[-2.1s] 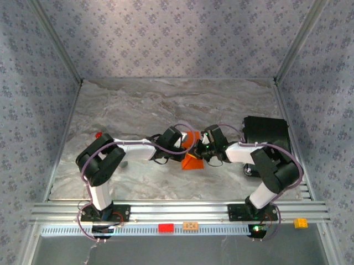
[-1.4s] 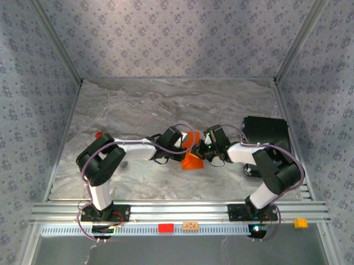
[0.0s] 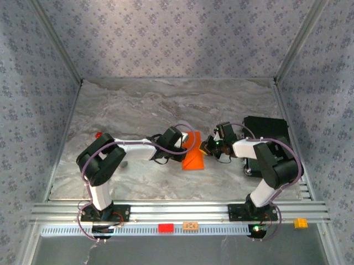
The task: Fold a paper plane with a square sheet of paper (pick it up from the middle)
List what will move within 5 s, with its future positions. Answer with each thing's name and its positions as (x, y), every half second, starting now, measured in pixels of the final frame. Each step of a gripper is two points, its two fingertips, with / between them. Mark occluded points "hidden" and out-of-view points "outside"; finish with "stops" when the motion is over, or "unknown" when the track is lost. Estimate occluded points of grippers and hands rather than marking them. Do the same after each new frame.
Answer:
robot's left gripper: (184, 155)/(184, 155) (184, 155)/(184, 155) (184, 155)/(185, 156) (184, 150)/(187, 150) (194, 160)/(195, 160) (192, 162)/(193, 162) (189, 164)/(191, 165) (185, 169)/(186, 169) (186, 164)/(187, 164) (189, 163)/(189, 163) (189, 164)/(189, 164)
robot's right gripper: (200, 148)/(201, 149) (195, 149)/(195, 150) (194, 153)/(195, 153) (195, 153)/(195, 153) (195, 153)/(195, 153) (195, 153)/(195, 153) (194, 153)/(195, 154) (194, 153)/(195, 154) (195, 153)/(195, 153) (195, 153)/(195, 153) (190, 155)/(191, 155)

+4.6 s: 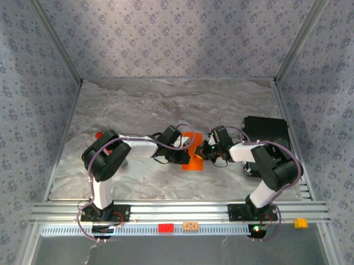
robot's left gripper: (189, 163)/(189, 163) (189, 164)/(189, 164) (189, 164)/(189, 164) (189, 164)/(189, 164) (188, 164)/(188, 164) (183, 170)/(184, 170) (181, 167)/(182, 168) (184, 157)/(184, 157) (187, 151)/(188, 151) (186, 155)/(187, 155) (186, 156)/(186, 156)
robot's right gripper: (195, 153)/(195, 153) (191, 157)/(192, 157) (201, 150)/(201, 150) (196, 149)/(197, 149) (196, 155)/(196, 155) (196, 155)/(197, 155) (195, 151)/(197, 152) (202, 153)/(204, 155) (203, 159)/(206, 161) (201, 161)/(204, 164) (197, 162)/(201, 164)

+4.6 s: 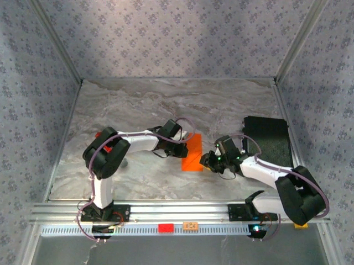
orange paper sheet: (192, 152) (192, 152) (192, 151) (192, 151) (193, 151) (193, 151) (194, 151) (196, 149) (201, 147) hidden hidden
robot's left gripper: (186, 156)/(186, 156) (186, 156)/(186, 156) (186, 156)/(187, 156) (186, 156)/(187, 156) (187, 156)/(187, 156) (186, 156)/(187, 156) (183, 156)/(187, 156) (175, 145)/(182, 146) (157, 137)/(172, 139) (145, 136)/(162, 136) (131, 137)/(149, 135)
robot's right gripper: (200, 162)/(204, 165) (197, 162)/(201, 165) (193, 158)/(199, 162) (194, 150)/(200, 155) (195, 149)/(198, 153) (196, 151)/(198, 153) (197, 151)/(198, 152) (201, 148)/(202, 148) (206, 145)/(207, 145) (210, 143)/(211, 143) (205, 145)/(205, 144)

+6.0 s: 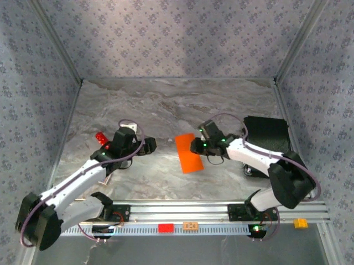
robot's left gripper: (138, 144)/(153, 142) (164, 150)/(171, 150) (169, 152)/(176, 151) (173, 153)/(178, 152) (173, 155)/(177, 153) (174, 155)/(178, 154) (174, 154)/(178, 153) (174, 155)/(178, 153) (175, 155)/(178, 154) (176, 155)/(178, 154) (177, 154)/(177, 154)
robot's right gripper: (192, 148)/(197, 149) (199, 153)/(200, 153) (196, 157)/(197, 157) (192, 158)/(192, 159) (191, 158)/(192, 159) (191, 158)/(192, 158) (192, 158)/(192, 158) (192, 158)/(192, 158) (192, 158)/(192, 158) (192, 158)/(193, 158) (193, 156)/(195, 158)

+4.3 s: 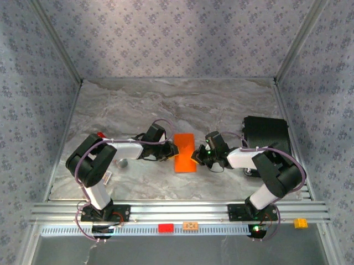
orange paper sheet: (185, 153) (186, 153) (186, 152) (186, 152) (186, 152) (186, 152) (186, 151) (185, 150) (183, 151) (182, 155) (182, 159)
robot's left gripper: (175, 155)/(178, 154) (177, 154)/(177, 154) (177, 152)/(177, 152) (177, 152)/(177, 152) (177, 152)/(177, 152) (177, 152)/(177, 152) (177, 152)/(177, 152) (171, 153)/(176, 150) (162, 148)/(169, 145) (166, 146)/(171, 144) (179, 143)/(180, 142)
robot's right gripper: (192, 158)/(193, 158) (193, 158)/(194, 159) (191, 148)/(198, 151) (178, 169)/(187, 160) (176, 173)/(184, 162) (179, 167)/(182, 163) (180, 165)/(181, 164) (181, 164)/(181, 164) (182, 161)/(182, 161) (177, 168)/(177, 168) (177, 170)/(177, 169)

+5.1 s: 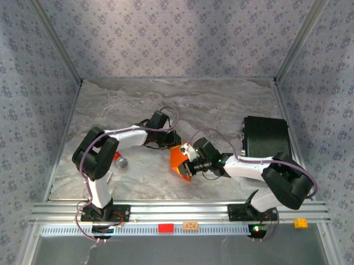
robot's left gripper: (180, 145)/(181, 145) (180, 150)/(181, 150) (179, 150)/(180, 150) (179, 150)/(180, 150) (179, 150)/(180, 150) (179, 150)/(180, 150) (179, 150)/(180, 150) (179, 150)/(180, 150) (177, 146)/(181, 145) (174, 145)/(175, 144) (180, 156)/(180, 156)
robot's right gripper: (177, 169)/(178, 169) (179, 168)/(179, 168) (184, 164)/(184, 163) (185, 164)/(186, 164) (187, 164)/(187, 164) (187, 164)/(188, 164) (188, 164)/(188, 164) (188, 165)/(188, 164) (187, 164)/(188, 164) stops

